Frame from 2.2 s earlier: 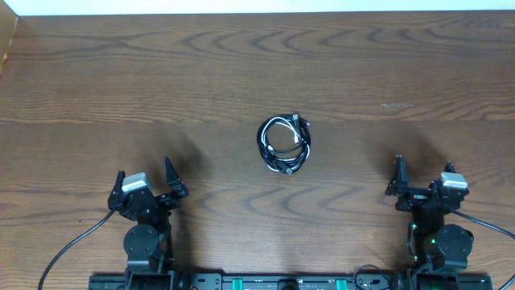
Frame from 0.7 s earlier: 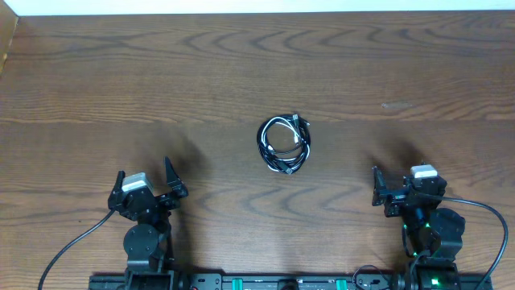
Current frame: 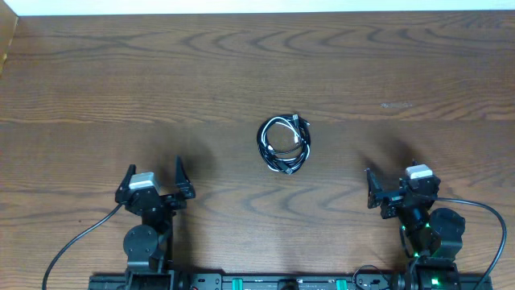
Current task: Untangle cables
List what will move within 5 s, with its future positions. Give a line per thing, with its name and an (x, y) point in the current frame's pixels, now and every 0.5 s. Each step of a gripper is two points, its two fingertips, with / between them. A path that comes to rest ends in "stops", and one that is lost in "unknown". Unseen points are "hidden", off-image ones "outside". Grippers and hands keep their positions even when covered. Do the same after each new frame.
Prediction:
white cable: (282, 144) (282, 144) (282, 144) (282, 144) (282, 144) (282, 144) (282, 144) (282, 144) (272, 114) (264, 88) (261, 78)
long black cable: (284, 143) (284, 143) (284, 143) (284, 143) (284, 143) (284, 143) (284, 143) (284, 143) (271, 116) (265, 103) (269, 111)
short black cable: (284, 143) (284, 143) (284, 143) (284, 143) (284, 143) (284, 143) (284, 143) (284, 143) (271, 116) (268, 101) (277, 105)
robot's left gripper: (136, 165)/(179, 158) (153, 138)/(196, 140) (189, 86)/(230, 96) (219, 85)/(256, 97) (250, 105)/(275, 113) (250, 106)/(269, 112) (266, 116)/(277, 120) (273, 121)/(274, 121) (280, 74)/(281, 74) (280, 13)/(281, 13) outside
robot's right gripper: (369, 172)/(410, 164) (360, 175)/(399, 163) (361, 152)/(399, 138) (354, 135)/(386, 126) (349, 141)/(375, 133) (350, 141)/(375, 134) (350, 141)/(375, 134) (350, 141)/(376, 134) (348, 127)/(371, 121) (322, 107)/(342, 100) (312, 95)/(329, 95)

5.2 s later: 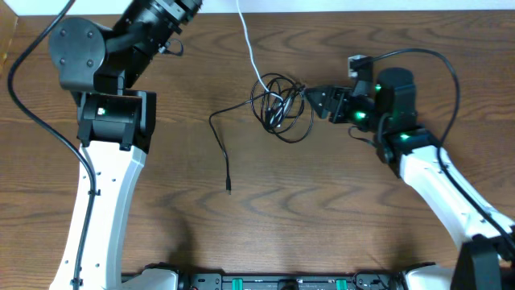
white cable: (259, 74) (258, 77) (258, 79) (265, 78) (277, 73) (290, 68) (312, 77) (333, 113) stops
long black cable: (270, 114) (269, 118) (268, 121) (268, 121) (269, 118) (270, 115) (308, 118) (317, 120) stops
short black cable: (280, 106) (278, 112) (276, 117) (275, 119) (276, 120) (276, 120) (315, 125) (319, 131) stops
robot's left gripper: outside outside outside outside outside (206, 6)/(206, 5) (177, 44)/(202, 34) (219, 78)/(245, 73) (268, 124)/(290, 127) (286, 125)/(301, 133) (297, 132)/(308, 138)
robot's right gripper: (303, 92)/(319, 93) (283, 98)/(296, 104) (276, 92)/(288, 92) (258, 89)/(268, 79) (256, 72)/(257, 71) (314, 43)/(314, 43) (325, 8)/(325, 8) (320, 27)/(320, 27) (342, 41)/(367, 40) (349, 51)/(375, 50) (349, 54)/(375, 53)

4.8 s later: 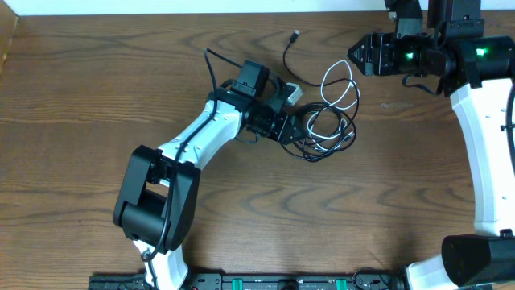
white cable: (333, 113) (333, 113) (326, 110) (313, 108) (307, 107) (306, 106) (310, 87) (294, 104) (284, 114) stops
long black cable: (317, 120) (317, 120) (310, 116) (289, 115) (277, 117) (276, 117) (285, 109) (272, 112) (264, 114) stops
short black cable: (319, 131) (319, 131) (311, 127) (285, 124) (271, 124) (270, 124) (273, 118) (254, 120) (243, 122) stops
robot's left gripper: (293, 130)/(305, 135) (298, 131)/(305, 133) (306, 143)/(307, 143) (288, 110)/(289, 110) (284, 110)/(285, 110) (282, 110)/(283, 110) (248, 120)/(249, 120) (215, 120)/(217, 120) (222, 121)/(223, 121) stops
robot's right gripper: (349, 53)/(375, 52) (347, 58)/(372, 56) (335, 76)/(357, 71) (302, 91)/(317, 78) (290, 103)/(300, 87) (289, 97)/(290, 94) (338, 50)/(338, 50) (422, 35)/(422, 35) (313, 79)/(327, 75) (265, 123)/(273, 120) (249, 143)/(255, 141)

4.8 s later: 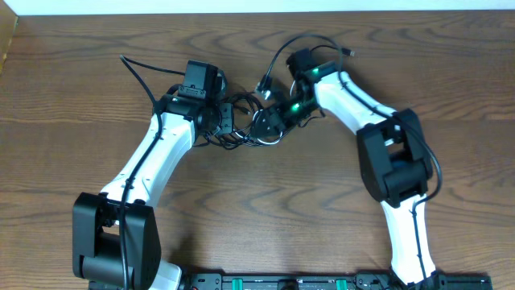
white cable: (284, 114) (284, 114) (282, 106) (282, 93) (302, 77) (315, 54) (314, 57) (310, 84) (304, 114) (286, 118) (286, 118)
long black cable: (264, 114) (264, 114) (262, 114) (263, 113) (280, 110) (272, 110) (258, 110) (255, 117) stops
short black cable: (243, 122) (243, 122) (243, 122) (248, 121) (266, 115) (258, 116) (243, 117) (239, 124) stops
robot's left gripper: (222, 121)/(223, 121) (222, 121)/(224, 121) (222, 121)/(224, 121) (222, 122)/(223, 122) (220, 123)/(221, 123) (209, 125)/(210, 125) (188, 127)/(190, 127) (191, 129)/(192, 129) (193, 129)/(195, 129) (197, 132)/(198, 132) (201, 132)/(202, 132)
robot's right gripper: (252, 135)/(260, 132) (250, 141)/(250, 141) (261, 116)/(261, 116) (286, 61)/(286, 61) (303, 21)/(303, 21) outside outside (352, 45)/(352, 45) (336, 55)/(364, 61) (274, 94)/(297, 91) (262, 101)/(281, 101)

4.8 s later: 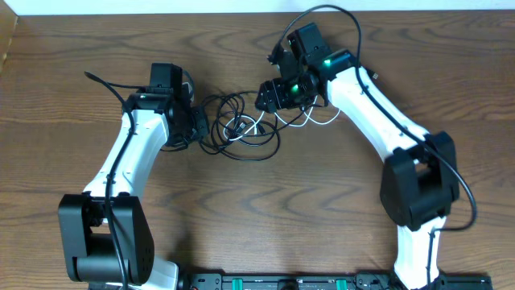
white cable: (286, 118) (286, 118) (285, 117) (288, 103) (305, 90) (309, 77) (305, 68) (310, 78) (298, 99) (280, 112) (303, 78)
long black cable: (253, 121) (253, 121) (253, 121) (253, 120) (255, 119) (260, 116) (263, 115) (262, 117) stops
short black cable: (236, 125) (236, 125) (236, 125) (236, 125) (239, 125) (244, 122) (246, 121) (244, 124) (240, 124) (234, 124) (235, 124)
robot's right gripper: (258, 104)/(280, 101) (247, 106)/(263, 109) (253, 117)/(253, 117) (260, 79)/(260, 79) (320, 63)/(320, 63) (330, 49)/(330, 49) (339, 32)/(339, 32) (324, 50)/(324, 50) (302, 88)/(302, 88) (257, 122)/(257, 122) (347, 10)/(347, 10)

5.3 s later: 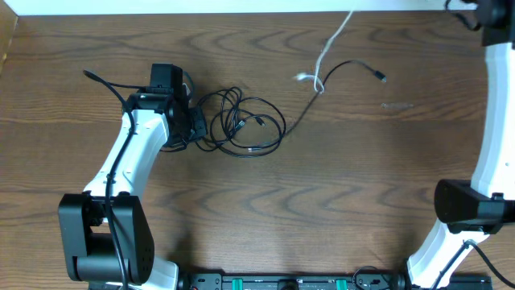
white cable: (328, 48) (342, 44) (360, 43) (392, 60) (408, 73) (459, 52) (498, 37) (487, 38) stops
long black cable: (259, 119) (260, 120) (262, 121) (263, 124) (264, 126) (264, 126) (264, 126) (264, 126) (264, 126) (249, 118) (233, 110)
short black cable: (235, 124) (235, 124) (235, 124) (235, 124) (235, 124) (235, 124) (235, 124) (235, 124) (235, 124) (222, 119) (208, 114)
robot's left gripper: (196, 133)/(197, 133) (196, 133)/(197, 133) (196, 133)/(197, 133) (196, 133)/(197, 133) (196, 133)/(197, 132) (196, 131)/(197, 130) (196, 130)/(197, 130) (196, 130)/(197, 130) (196, 129)/(197, 129) (203, 116)/(204, 115) (184, 72)/(185, 72)
robot's right gripper: outside outside outside outside (399, 29)/(399, 29) outside outside (461, 16)/(492, 34) (460, 2)/(499, 19) (354, 35)/(387, 37) (275, 76)/(302, 61)

